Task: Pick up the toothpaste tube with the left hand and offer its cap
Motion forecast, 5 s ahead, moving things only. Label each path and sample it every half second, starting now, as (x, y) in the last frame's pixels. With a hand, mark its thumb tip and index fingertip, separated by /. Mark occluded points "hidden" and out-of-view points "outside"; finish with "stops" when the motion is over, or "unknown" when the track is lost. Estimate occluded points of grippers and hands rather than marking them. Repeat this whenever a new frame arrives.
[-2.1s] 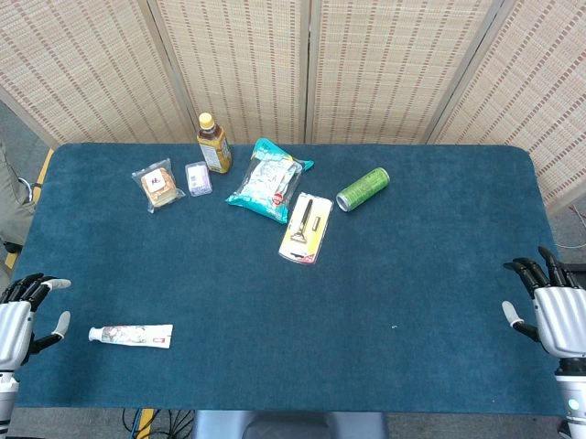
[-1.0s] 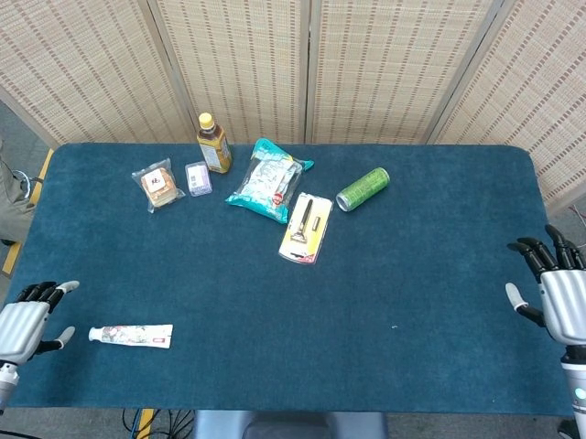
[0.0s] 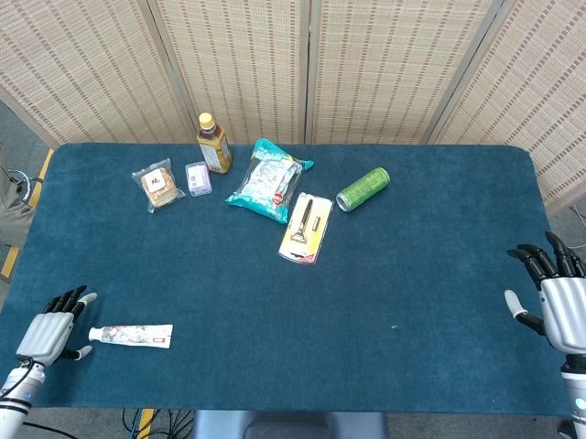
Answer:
white floral toothpaste tube: (133, 336) (143, 334) (169, 330) (190, 327) (190, 327) (190, 327) (188, 326) (176, 321) (159, 316) (155, 315) (160, 318)
left robot hand: (91, 348)/(95, 295) (109, 336)/(116, 285) (142, 319)/(151, 269) (178, 312)/(191, 262) (195, 328)/(213, 278) (213, 351)/(216, 320) (209, 352)/(208, 329) (191, 351)/(188, 325) (172, 334)/(165, 305) (158, 306)/(147, 288) (171, 301)/(160, 288)
right robot hand: (507, 292)/(508, 252) (510, 294)/(511, 255) (515, 296)/(517, 256) (521, 297)/(524, 257) (521, 297)/(524, 257) (520, 297)/(523, 257) (518, 299)/(521, 259) (515, 300)/(518, 260) (513, 300)/(516, 260) (517, 301)/(520, 261) (521, 302)/(524, 262)

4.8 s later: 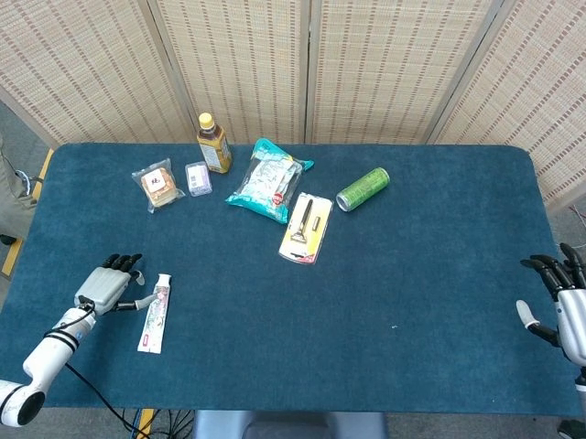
white floral toothpaste tube: (155, 315) (168, 323) (172, 323) (174, 324) (174, 324) (167, 300) (167, 297) (167, 296) (163, 301) stops
left robot hand: (156, 296)/(142, 284) (193, 309)/(187, 294) (187, 325)/(199, 295) (188, 333)/(209, 289) (181, 330)/(203, 284) (172, 311)/(191, 264) (180, 312)/(185, 276) (184, 310)/(179, 284) (171, 315)/(176, 290) stops

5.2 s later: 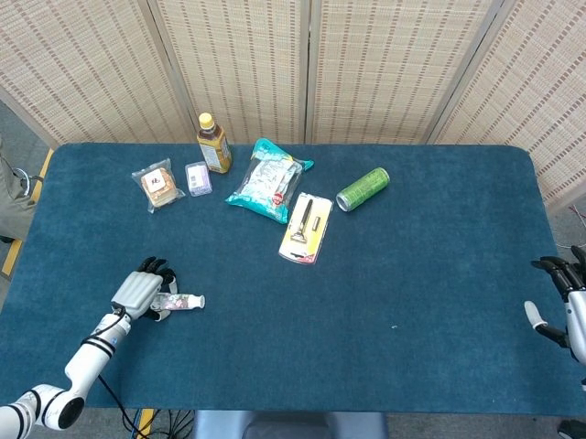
white floral toothpaste tube: (164, 302) (172, 294) (183, 281) (208, 277) (227, 274) (235, 275) (233, 275) (229, 274) (228, 271) stops
left robot hand: (169, 312)/(175, 293) (177, 303)/(181, 284) (187, 288)/(189, 270) (213, 284)/(214, 264) (233, 282)/(234, 261) (243, 282)/(242, 261) (244, 282)/(243, 261) (241, 280)/(239, 261) (239, 278)/(237, 259) (237, 275)/(235, 258) (236, 274)/(234, 257)
right robot hand: (526, 303)/(532, 263) (513, 298)/(515, 259) (468, 290)/(462, 252) (387, 285)/(368, 255) (331, 291)/(308, 262) (307, 288)/(283, 262) (295, 286)/(271, 261) (296, 287)/(273, 262) (299, 287)/(275, 263) (301, 288)/(279, 264) (302, 289)/(281, 264)

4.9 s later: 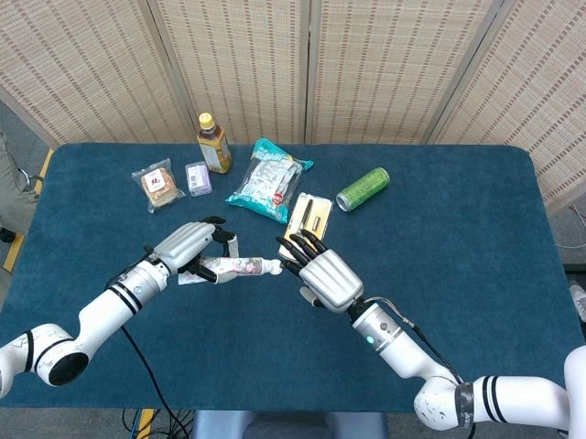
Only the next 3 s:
white floral toothpaste tube: (227, 269) (225, 271) (215, 275) (209, 279) (205, 280) stops
left robot hand: (236, 273)/(234, 257) (235, 276)/(233, 259) (223, 279)/(222, 263) (211, 284)/(212, 267) (201, 287)/(204, 265) (186, 269)/(193, 241) (99, 274)/(103, 241)
right robot hand: (302, 289)/(281, 264) (299, 291)/(280, 265) (334, 276)/(316, 247) (378, 272)/(362, 241) (408, 270)/(396, 238) (439, 266)/(428, 232) (491, 278)/(490, 229)

